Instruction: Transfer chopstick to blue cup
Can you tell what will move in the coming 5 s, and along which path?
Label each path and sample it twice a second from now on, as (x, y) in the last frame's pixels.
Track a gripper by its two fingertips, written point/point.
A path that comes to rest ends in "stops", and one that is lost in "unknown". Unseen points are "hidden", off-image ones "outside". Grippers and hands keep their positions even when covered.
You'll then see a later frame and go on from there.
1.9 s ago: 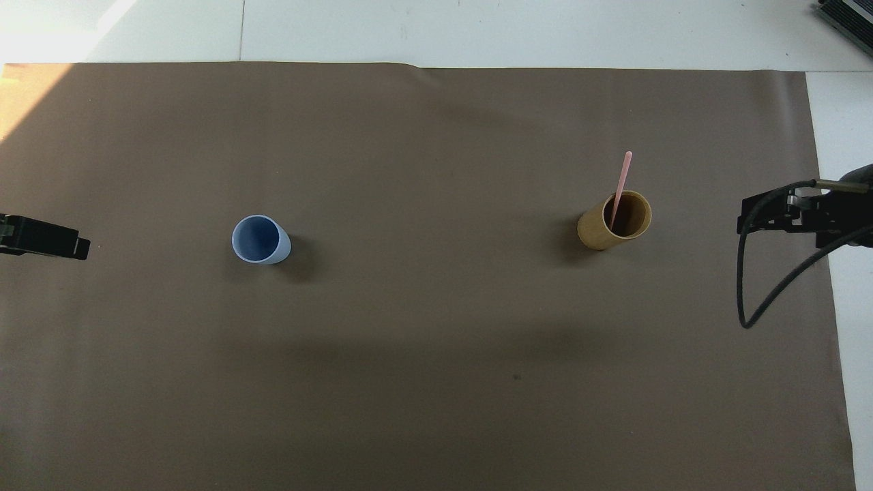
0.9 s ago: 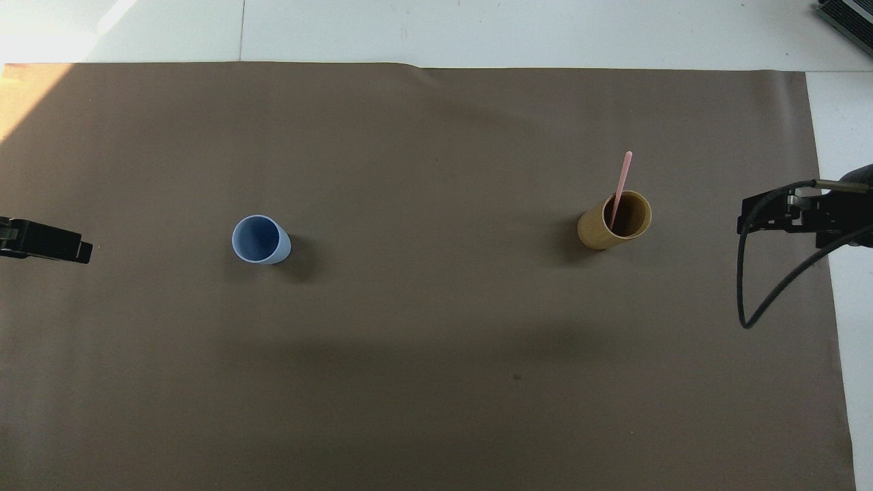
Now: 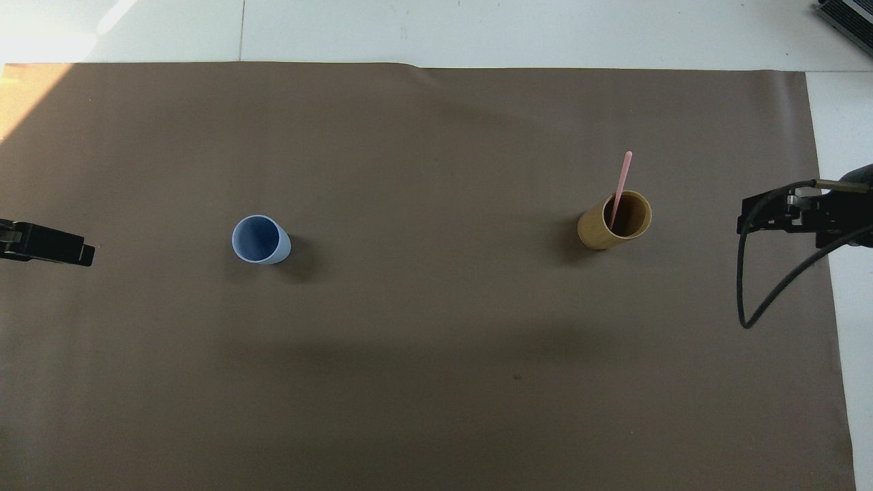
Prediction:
blue cup: (261, 240) (261, 240) (261, 240) (261, 240) (261, 242) (260, 239) (310, 240) (381, 245) (421, 250) stops
robot's left gripper: (83, 254)/(6, 246) (101, 255)/(25, 245) (194, 241)/(134, 242) (251, 231)/(199, 241) (255, 246)/(219, 254) (240, 244)/(237, 244) (274, 233)/(271, 234) (379, 251)/(376, 251) (402, 258)/(399, 258) (417, 249)/(396, 252) (374, 216)/(317, 218)
robot's right gripper: (818, 238)/(743, 225) (818, 238)/(743, 225) (818, 238)/(743, 225) (818, 238)/(743, 225) (818, 238)/(743, 225) (818, 238)/(743, 225) (818, 238)/(743, 225) (818, 238)/(743, 225) (818, 238)/(743, 225) (829, 230)/(754, 216) (723, 174)/(659, 169)

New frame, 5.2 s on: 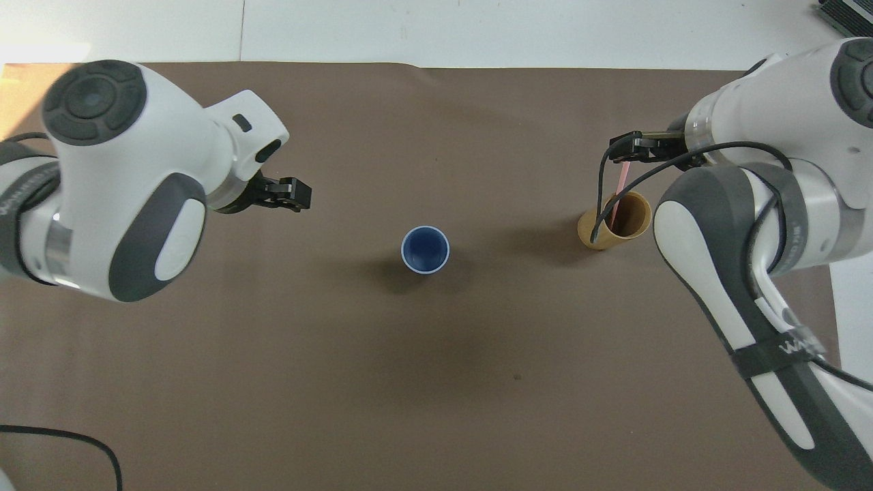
pink chopstick: (619, 194) (618, 195) (623, 191) (636, 177) (522, 195) hidden hidden hidden hidden (436, 225) (435, 225)
robot's left gripper: (295, 203)/(234, 200) (168, 204)/(102, 199) (150, 204)/(81, 199) (93, 231)/(11, 225) (71, 249)/outside stops
robot's right gripper: (675, 158)/(617, 156) (641, 158)/(608, 157) (637, 149)/(631, 149) (698, 127)/(691, 127) (558, 129)/(551, 130) (418, 193)/(411, 194) (433, 205)/(427, 207) (435, 222)/(429, 223) (448, 215)/(409, 222) (525, 181)/(463, 180) (706, 192)/(638, 175)

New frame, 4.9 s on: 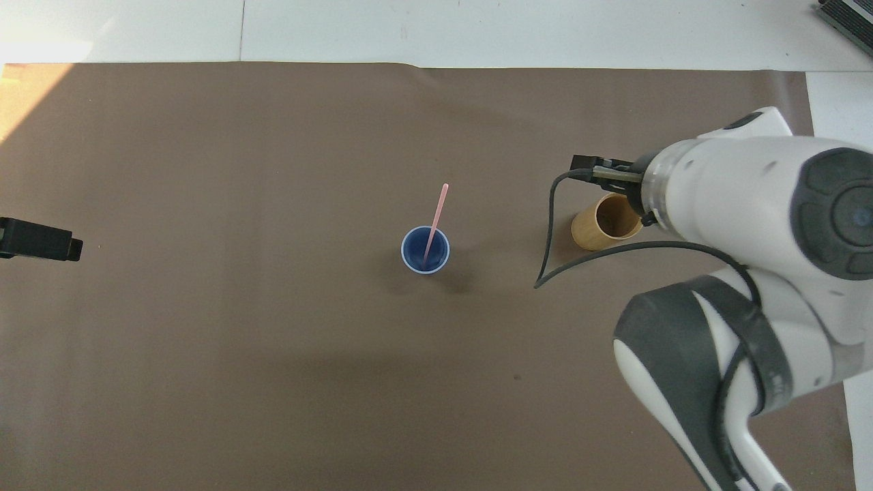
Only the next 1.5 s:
robot's right gripper: (661, 187)/(595, 171) (828, 212)/(751, 195) (814, 215)/(736, 199) (799, 226)/(723, 211)

